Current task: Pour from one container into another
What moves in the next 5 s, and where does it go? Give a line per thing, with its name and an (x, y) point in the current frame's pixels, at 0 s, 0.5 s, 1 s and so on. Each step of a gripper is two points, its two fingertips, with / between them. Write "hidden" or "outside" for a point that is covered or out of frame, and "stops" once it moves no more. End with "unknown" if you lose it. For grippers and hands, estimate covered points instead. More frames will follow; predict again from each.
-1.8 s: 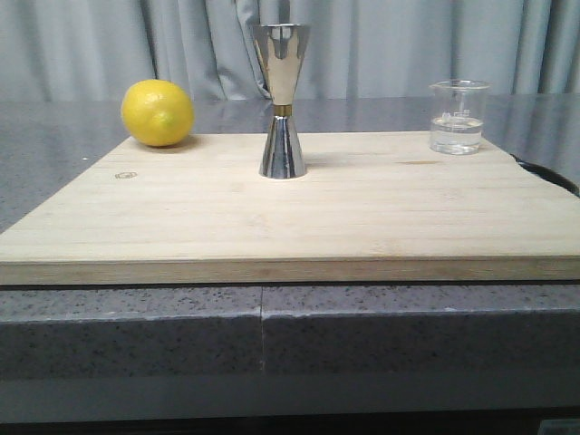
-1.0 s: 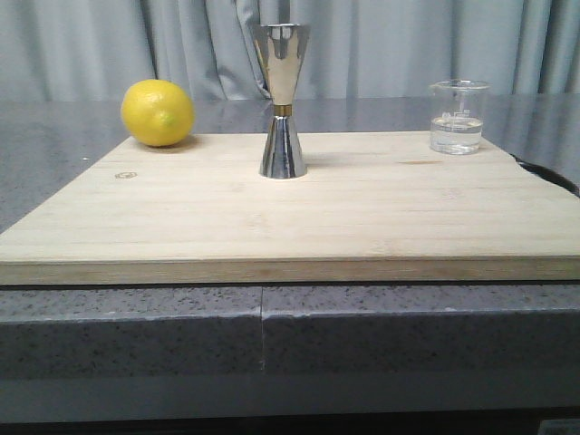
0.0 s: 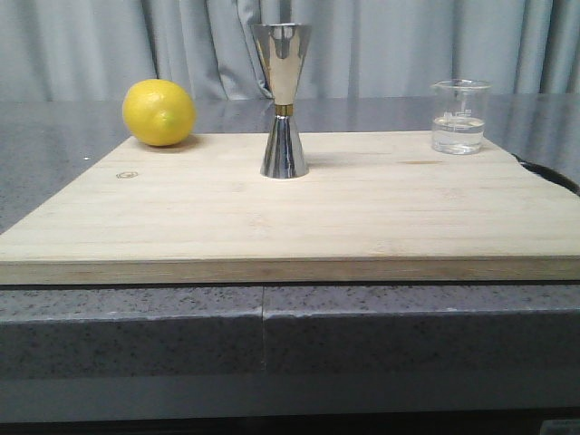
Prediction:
robot's left gripper: outside outside outside outside outside outside outside (109, 40)/(127, 31) (202, 79)/(220, 80) (279, 96)/(298, 101) (291, 108)/(307, 112)

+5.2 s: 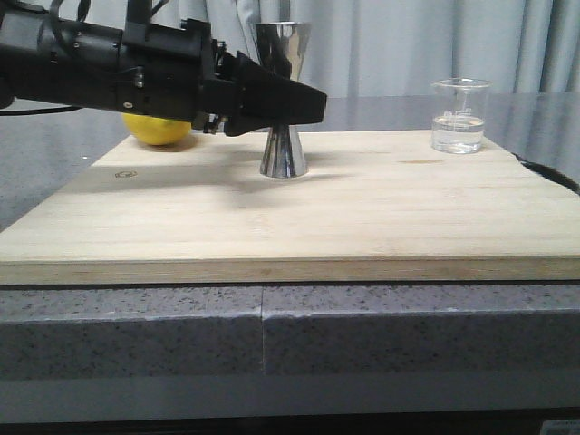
steel jigger: (282, 100) (282, 100) (283, 98) (289, 92) (292, 83) (294, 74) (295, 65) (295, 58) stops
robot's left gripper: (306, 102)/(321, 107) (313, 101)/(328, 107) (317, 100)/(327, 103) (324, 87)/(333, 89) (329, 59)/(338, 60) (330, 45)/(339, 45) (331, 38)/(340, 37) stops
robot's right gripper: outside outside outside outside outside outside outside outside (505, 54)/(568, 54) (452, 104)/(508, 104) (429, 106)/(478, 103)

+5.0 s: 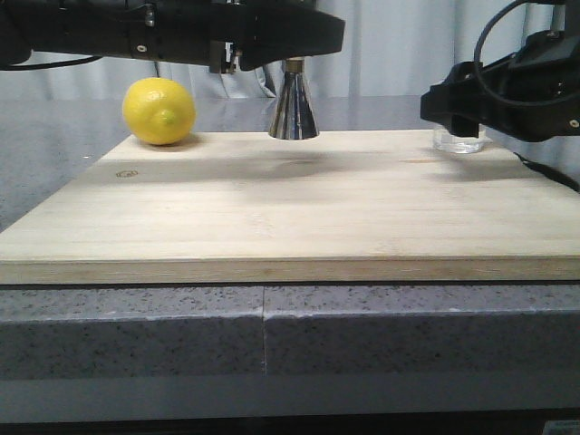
small glass beaker: (459, 117) (459, 117) (459, 116) (466, 72) hidden hidden hidden hidden hidden hidden hidden
robot's right gripper: (429, 107)/(477, 104) (408, 126)/(452, 122) (415, 128)/(449, 125) (423, 87)/(458, 82) (420, 26)/(454, 11) outside outside outside outside outside outside

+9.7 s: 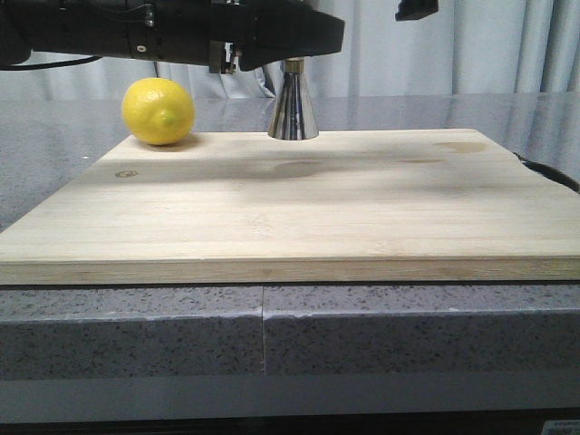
small glass beaker: hidden hidden hidden (530, 5) (513, 27) (508, 19) (486, 56) (462, 103) (455, 117) stops
robot's right gripper: outside outside outside (494, 36)/(532, 26) (467, 45)/(502, 36) (469, 9)/(506, 6) (434, 80)/(467, 76) (412, 126)/(442, 121) (410, 133)/(443, 127) (424, 131)/(476, 123) (578, 67)/outside

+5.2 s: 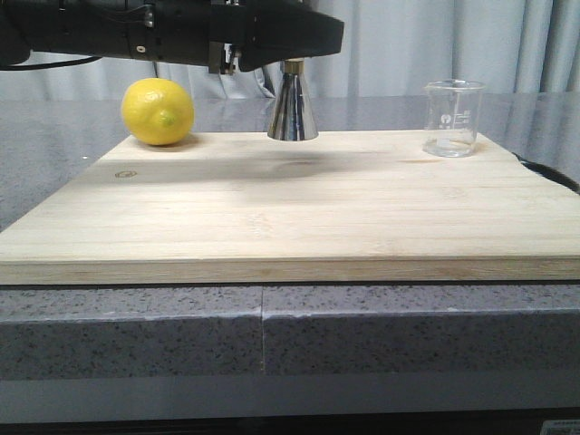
steel jigger: (293, 59) (293, 59) (294, 59) (294, 59) (293, 62) (291, 74) (288, 78) (284, 78) (284, 83) (285, 90) (283, 96)
robot's left gripper: (331, 37)/(340, 36) (331, 37)/(340, 36) (331, 37)/(340, 36) (331, 37)/(340, 36) (331, 40)/(340, 39) (328, 58)/(337, 60) (322, 60)/(331, 62) (319, 54)/(327, 56) (320, 68)/(328, 70) (320, 70)/(328, 72) (320, 83)/(329, 86)

